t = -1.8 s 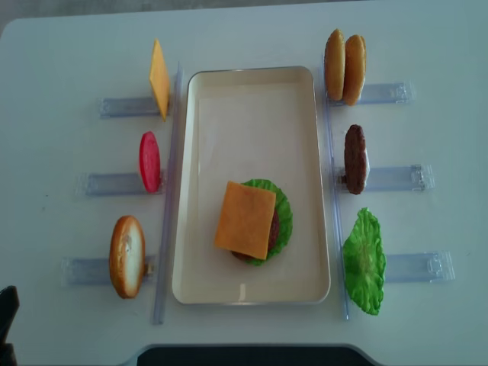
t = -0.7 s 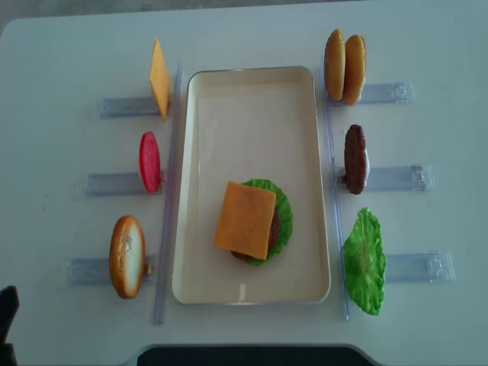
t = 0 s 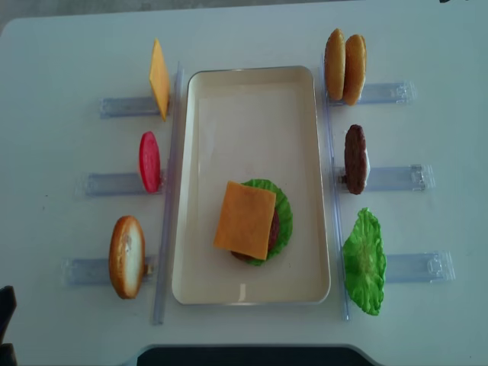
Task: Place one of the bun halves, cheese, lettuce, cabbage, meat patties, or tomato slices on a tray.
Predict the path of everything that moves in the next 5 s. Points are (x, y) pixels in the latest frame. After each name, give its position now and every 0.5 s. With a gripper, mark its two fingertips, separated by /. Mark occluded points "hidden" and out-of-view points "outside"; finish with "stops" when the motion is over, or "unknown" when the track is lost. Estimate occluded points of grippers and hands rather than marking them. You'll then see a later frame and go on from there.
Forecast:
sesame top bun: (335, 65) (335, 65) (335, 65) (335, 65) (336, 64) (334, 66) (334, 65) (335, 64) (335, 64) (335, 64) (342, 54)
right gripper: (442, 2)/(468, 0) (332, 10)/(367, 1) (326, 43)/(361, 38) (327, 49)/(361, 47) (328, 51)/(361, 50) (323, 56)/(357, 53) (321, 55)/(353, 52) (318, 54)/(350, 51) (320, 57)/(349, 53) (323, 60)/(347, 55) (333, 48)/(354, 44)

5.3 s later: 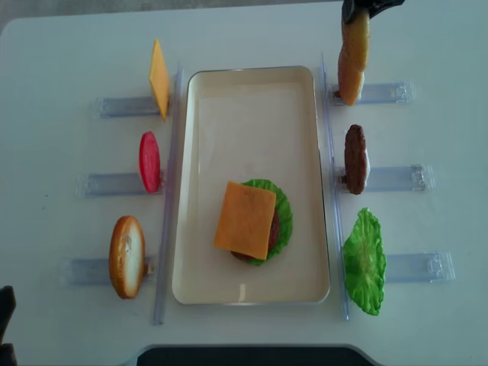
sesame top bun: (355, 35) (348, 124) (341, 212) (291, 239) (237, 219) (240, 215) (250, 205) (249, 211) (253, 213) (263, 210) (269, 205)
right gripper: (346, 23)/(369, 18) (341, 111)/(360, 110) (335, 200)/(350, 202) (289, 224)/(302, 228) (239, 201)/(252, 206) (242, 199)/(254, 203) (251, 189)/(262, 194) (248, 195)/(260, 200) (251, 198)/(262, 203) (261, 197)/(271, 200) (264, 203)/(275, 204)

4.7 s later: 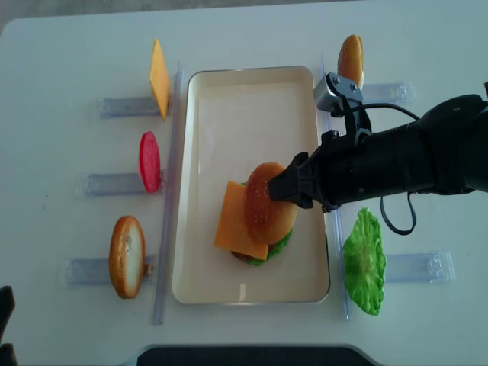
sesame top bun: (271, 203) (268, 207) (267, 204) (254, 209) (241, 213) (243, 207) (245, 211) (246, 216) (250, 216) (254, 217) (255, 217)
right gripper: (269, 189)/(279, 193) (260, 213)/(271, 213) (258, 215)/(270, 213) (246, 217)/(258, 216) (233, 219)/(245, 218) (235, 211)/(247, 211) (237, 215)/(249, 215) (239, 221)/(251, 219) (272, 220)/(275, 207) (305, 218)/(299, 195) outside

